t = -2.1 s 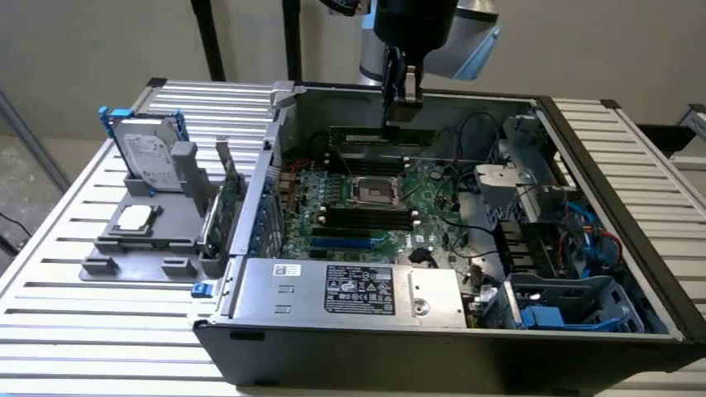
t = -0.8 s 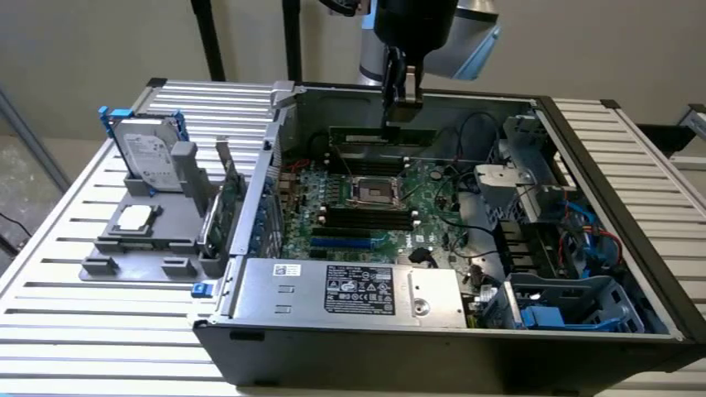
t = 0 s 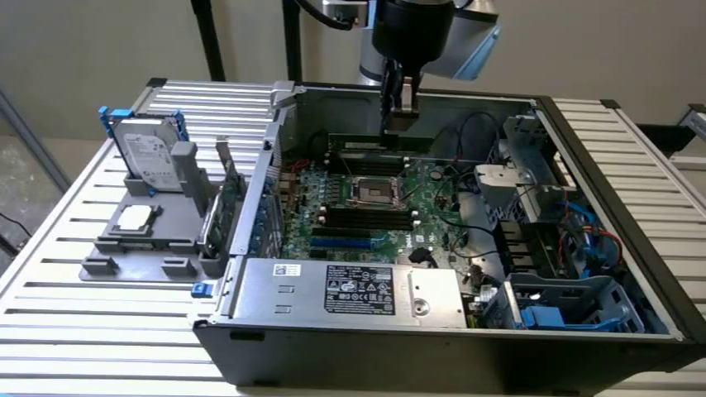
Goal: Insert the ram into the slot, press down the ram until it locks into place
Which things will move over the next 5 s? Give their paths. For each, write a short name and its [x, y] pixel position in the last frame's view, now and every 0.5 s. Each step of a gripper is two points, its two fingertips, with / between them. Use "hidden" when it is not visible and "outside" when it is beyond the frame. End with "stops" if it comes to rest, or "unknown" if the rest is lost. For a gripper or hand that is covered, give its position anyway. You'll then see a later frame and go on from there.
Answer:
green RAM stick: [379, 143] [378, 149] [377, 154] [376, 159] [376, 165] [375, 170] [375, 177] [375, 183] [375, 189] [375, 194] [374, 199]
gripper: [391, 132]/[391, 134] [389, 138]/[389, 139] [388, 143]/[388, 145] [386, 148]/[386, 150] [385, 153]/[385, 155] [384, 159]/[385, 160] [384, 165]/[384, 167] [383, 171]/[383, 173] [383, 177]/[383, 179] [383, 182]/[383, 184] [382, 186]/[382, 187]

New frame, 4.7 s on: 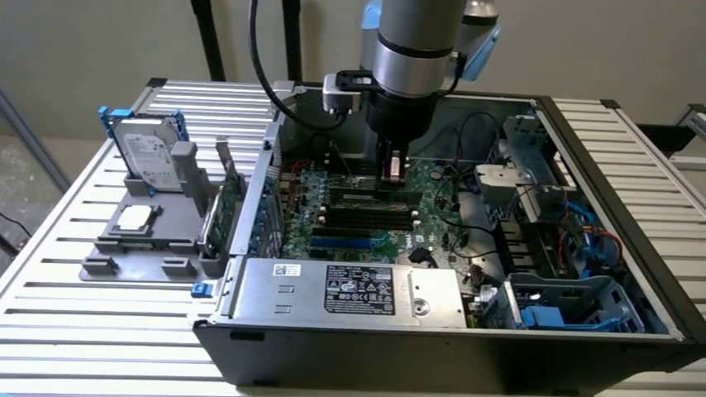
green RAM stick: [375, 196] [374, 200] [373, 204] [372, 206] [371, 208] [370, 211] [370, 213] stops
gripper: [382, 184]/[382, 185] [381, 187]/[381, 189] [380, 192]/[380, 193] [379, 196]/[379, 197] [376, 198]/[376, 199] stops

